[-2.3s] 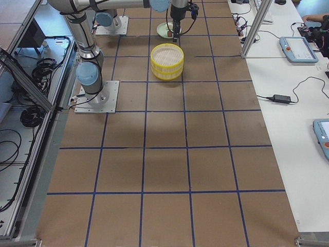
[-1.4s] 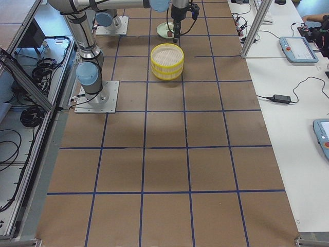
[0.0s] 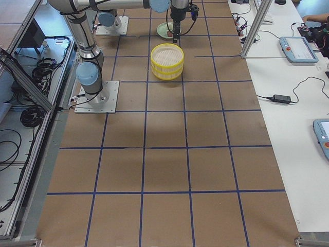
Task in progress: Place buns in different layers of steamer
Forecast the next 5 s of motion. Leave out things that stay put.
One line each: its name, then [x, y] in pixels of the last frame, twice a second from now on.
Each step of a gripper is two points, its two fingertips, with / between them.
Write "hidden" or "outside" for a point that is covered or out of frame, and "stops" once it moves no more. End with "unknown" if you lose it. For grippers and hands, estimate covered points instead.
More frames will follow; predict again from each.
robot's left gripper: [170, 8]/[172, 15] [171, 15]/[172, 22] [171, 18]/[172, 25] [169, 21]/[170, 26] [170, 24]/[171, 25] [174, 17]/[174, 18] [174, 11]/[174, 11] [174, 12]/[174, 12] [173, 17]/[173, 18] [174, 29]/[175, 30] [175, 45]/[175, 45]
robot's right gripper: [174, 32]/[175, 42] [174, 32]/[174, 42] [174, 33]/[174, 43] [173, 40]/[173, 50] [170, 50]/[170, 60] [170, 60]/[170, 69] [169, 66]/[170, 69] [170, 66]/[170, 67] [173, 65]/[173, 66] [172, 66]/[172, 67] [169, 67]/[170, 68]

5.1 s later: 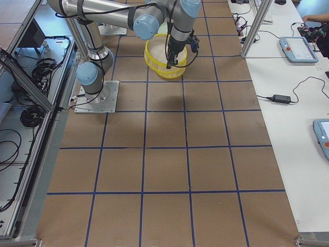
yellow steamer layer: [166, 51] [165, 51] [165, 50] [166, 50] [169, 51] [173, 52] [173, 53] [172, 54] stops
robot's left gripper: [174, 48]/[174, 48] [171, 48]/[174, 51] [169, 45]/[175, 50] [174, 40]/[178, 46] [180, 23]/[181, 29] [171, 24]/[172, 30] [168, 27]/[169, 33] [168, 29]/[169, 33] [170, 30]/[170, 31] [176, 22]/[176, 23] [177, 18]/[178, 19]
robot's right gripper: [169, 67]/[169, 68] [167, 66]/[167, 67] [167, 67]/[167, 68] [167, 66]/[168, 67] [174, 63]/[174, 64] [175, 61]/[175, 62] [173, 65]/[173, 66] stops

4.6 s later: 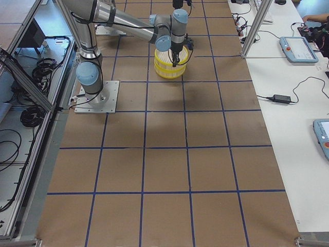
brown bun: hidden hidden hidden hidden [177, 44] [178, 51] [179, 55] [179, 58] stops
robot's left gripper: [176, 21]/[176, 22] [178, 18]/[178, 19] [178, 20]/[178, 20] [177, 26]/[178, 27] [176, 40]/[177, 41] [175, 44]/[178, 46] [174, 40]/[180, 44] [180, 23]/[182, 29] outside/[179, 2] outside outside
robot's right gripper: [173, 65]/[174, 66] [173, 65]/[173, 66] [176, 55]/[177, 62] [178, 36]/[178, 47] [175, 35]/[175, 46] stops

